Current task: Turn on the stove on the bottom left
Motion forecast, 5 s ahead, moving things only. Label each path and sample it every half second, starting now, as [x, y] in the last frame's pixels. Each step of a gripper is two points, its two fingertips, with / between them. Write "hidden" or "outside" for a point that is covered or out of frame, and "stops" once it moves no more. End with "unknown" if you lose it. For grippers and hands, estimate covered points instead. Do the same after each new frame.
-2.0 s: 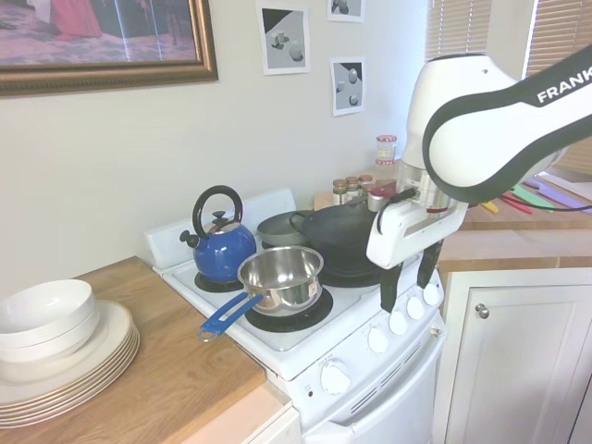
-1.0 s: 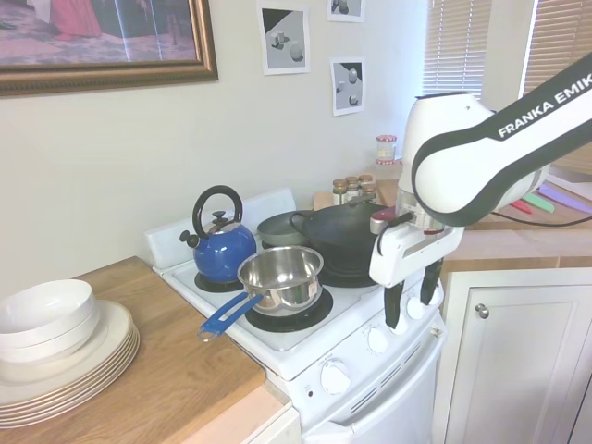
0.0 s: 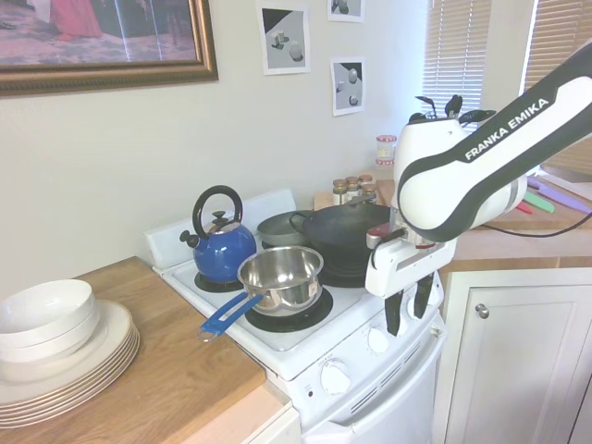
gripper: [418, 315]/[395, 330] [411, 325]/[398, 333] [400, 329]/[400, 329] [395, 330]/[395, 330] [390, 333]/[390, 333] [384, 325]/[384, 325] [380, 327]/[380, 327] [381, 330]/[381, 330] [375, 336]/[375, 336] stops

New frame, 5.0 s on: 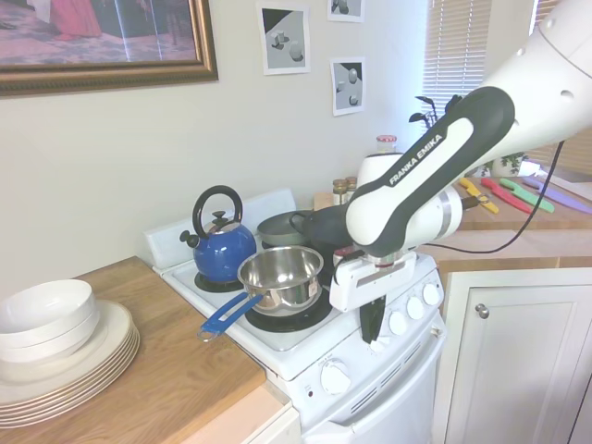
gripper: [370, 338]/[370, 338] [375, 329]/[375, 329] [377, 336]/[377, 336] [375, 335]/[375, 335] [372, 335]/[372, 335] [374, 350]/[374, 350] [378, 351]/[378, 351] [374, 354]/[374, 354] [382, 364]/[382, 364] [402, 355]/[402, 355] [405, 347]/[405, 347]

